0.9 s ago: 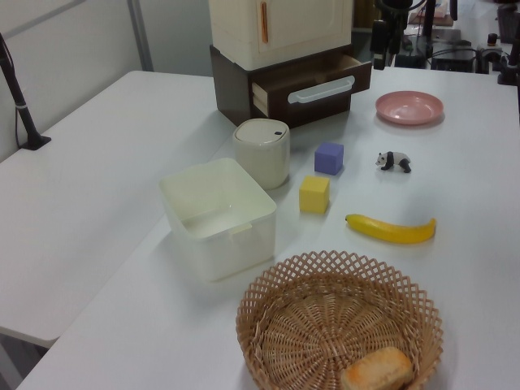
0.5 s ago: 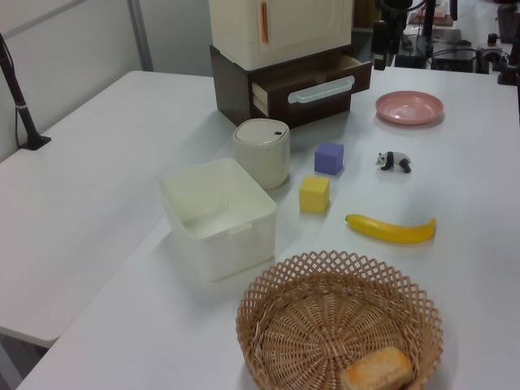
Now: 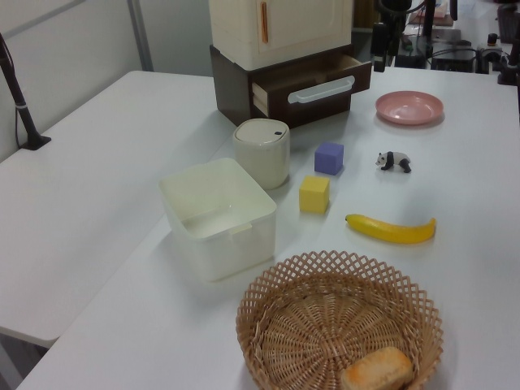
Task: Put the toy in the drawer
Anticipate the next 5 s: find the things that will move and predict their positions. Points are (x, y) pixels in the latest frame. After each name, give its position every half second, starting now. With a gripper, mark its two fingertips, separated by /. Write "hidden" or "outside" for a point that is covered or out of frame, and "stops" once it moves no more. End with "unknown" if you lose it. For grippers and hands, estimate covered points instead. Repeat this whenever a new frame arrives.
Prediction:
toy panda: (394, 162) (394, 162) (394, 162) (394, 162) (394, 162) (394, 162) (387, 151) (368, 115) (343, 64) (324, 52) (306, 78)
gripper: (392, 56)/(379, 71) (395, 53)/(382, 67) (404, 44)/(392, 58) (411, 71)/(402, 87) (407, 120)/(400, 139) (397, 153)/(393, 166) (390, 154)/(388, 163) (370, 111)/(367, 120) (346, 62)/(342, 70) (323, 45)/(321, 55) (320, 43)/(318, 62)

